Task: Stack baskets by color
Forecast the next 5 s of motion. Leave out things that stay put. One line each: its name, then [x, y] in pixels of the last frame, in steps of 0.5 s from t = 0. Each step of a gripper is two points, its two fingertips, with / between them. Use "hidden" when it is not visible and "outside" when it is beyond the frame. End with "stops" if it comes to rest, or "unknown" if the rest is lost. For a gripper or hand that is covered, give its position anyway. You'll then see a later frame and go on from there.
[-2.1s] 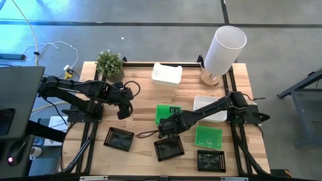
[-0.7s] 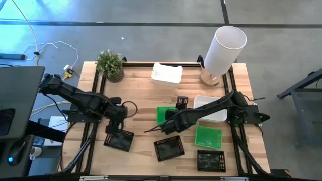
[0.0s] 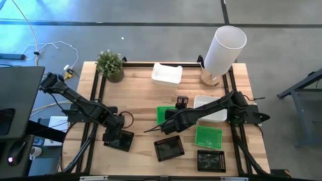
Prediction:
black mesh basket: [119, 139] [119, 139] [119, 139] [127, 138] [131, 135] [134, 131] [140, 127] [140, 124] [142, 120] [144, 117] [147, 117]
robot's left gripper: [115, 125]/[115, 131] [115, 126]/[115, 132] [117, 128]/[118, 131] [122, 130]/[122, 130] [124, 128]/[124, 128] [127, 124]/[127, 124] [132, 120]/[132, 120] [133, 117]/[133, 117] [135, 113]/[135, 113] [138, 110]/[138, 110] [139, 109]/[140, 112]
robot's right gripper: [177, 111]/[178, 106] [177, 111]/[178, 106] [177, 112]/[178, 107] [177, 115]/[179, 111] [175, 118]/[178, 113] [160, 122]/[163, 118] [152, 122]/[156, 115] [146, 119]/[151, 112] [148, 114]/[153, 108] [153, 108]/[155, 106] [155, 106]/[155, 106]

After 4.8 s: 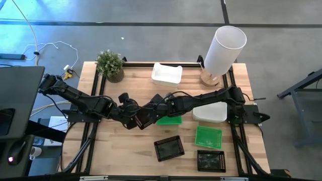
black mesh basket: [146, 116] [150, 117] [157, 119] [170, 123] [171, 133] [169, 145] [169, 149] stops
robot's left gripper: [139, 108]/[139, 110] [141, 111]/[142, 118] [139, 117]/[140, 124] stops
robot's right gripper: [154, 107]/[155, 106] [156, 105]/[157, 105] [163, 109]/[163, 109] [179, 112]/[179, 112] [185, 123]/[185, 123] [180, 137]/[180, 137] [180, 144]/[180, 144] [180, 144]/[180, 144] [181, 145]/[181, 145] [179, 144]/[182, 143] [182, 144]/[186, 143]

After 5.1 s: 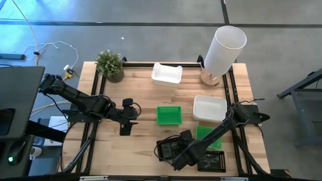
robot's left gripper: [138, 115]/[138, 123] [138, 115]/[138, 123] [138, 115]/[138, 123] [138, 116]/[138, 123] [140, 109]/[140, 116] [147, 94]/[147, 101] [149, 84]/[149, 91] [152, 86]/[152, 92] [157, 87]/[156, 94] [158, 82]/[157, 88] [159, 76]/[158, 81]
robot's right gripper: [183, 144]/[187, 143] [183, 145]/[187, 144] [186, 143]/[190, 142] [186, 146]/[190, 145] [183, 138]/[186, 136] [176, 126]/[179, 123] [175, 119]/[178, 116] [172, 128]/[175, 125] [173, 135]/[177, 133] [175, 139]/[178, 136] [175, 137]/[179, 134]

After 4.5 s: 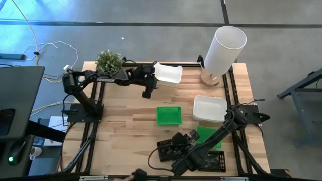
white plastic basket: [167, 75] [165, 73] [163, 71] [162, 69] [161, 70] [156, 68] [150, 66] [145, 63] [142, 72] [141, 83] [137, 89]
robot's left gripper: [158, 82]/[157, 88] [159, 76]/[158, 81] [157, 78]/[157, 82] [155, 83]/[154, 83] [154, 84]/[154, 84] [153, 84]/[153, 84] [148, 78]/[148, 78] [140, 77]/[140, 77] [136, 86]/[136, 86] [134, 95]/[134, 95] [132, 104]/[132, 104]
robot's right gripper: [175, 139]/[178, 136] [175, 137]/[179, 134] [176, 136]/[180, 133] [175, 133]/[178, 130] [175, 133]/[178, 130] [175, 132]/[178, 129] [173, 129]/[176, 126] [173, 127]/[177, 124] [175, 125]/[178, 122] [175, 119]/[178, 115] [173, 107]/[177, 104]

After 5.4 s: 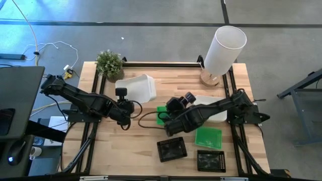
white plastic basket: [136, 89] [134, 92] [134, 93] [135, 93] [136, 92] [137, 92] [139, 92] [140, 92] [140, 93] stops
robot's left gripper: [132, 103]/[132, 103] [127, 102]/[127, 102] [127, 101]/[127, 101] [127, 101]/[127, 101] [129, 100]/[129, 100] [130, 100]/[130, 100] [132, 99]/[132, 104] [133, 102]/[132, 109] [134, 99]/[133, 106] [134, 106]/[135, 113] [133, 104]/[133, 111]
robot's right gripper: [169, 103]/[174, 98] [164, 99]/[171, 94] [154, 91]/[160, 86] [150, 90]/[157, 85] [149, 89]/[155, 85] [152, 87]/[153, 86] [155, 84]/[155, 84] [159, 81]/[159, 81] [156, 84]/[156, 84] stops

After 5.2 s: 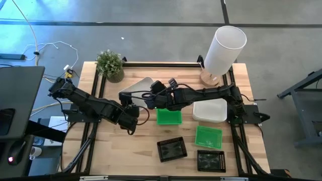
white plastic basket: [139, 95] [139, 96] [140, 96] [147, 99] [151, 101] [155, 103] [162, 106] [179, 103] [195, 102] [199, 101] [202, 100]
green mesh basket: [169, 115] [169, 115] [169, 115] [174, 115] [179, 114] stops
robot's left gripper: [133, 103]/[133, 111] [132, 105]/[132, 115] [131, 102]/[131, 111] [134, 113]/[133, 122] [131, 109]/[130, 119] [130, 102]/[129, 112] stops
robot's right gripper: [155, 86]/[155, 86] [156, 85]/[156, 85] [154, 86]/[154, 86] [157, 90]/[157, 90] [159, 89]/[159, 89] [164, 90]/[164, 90] [177, 95]/[177, 95] [194, 92]/[194, 92] [211, 96]/[211, 96] [214, 98]/[214, 98] [217, 96]/[217, 96]

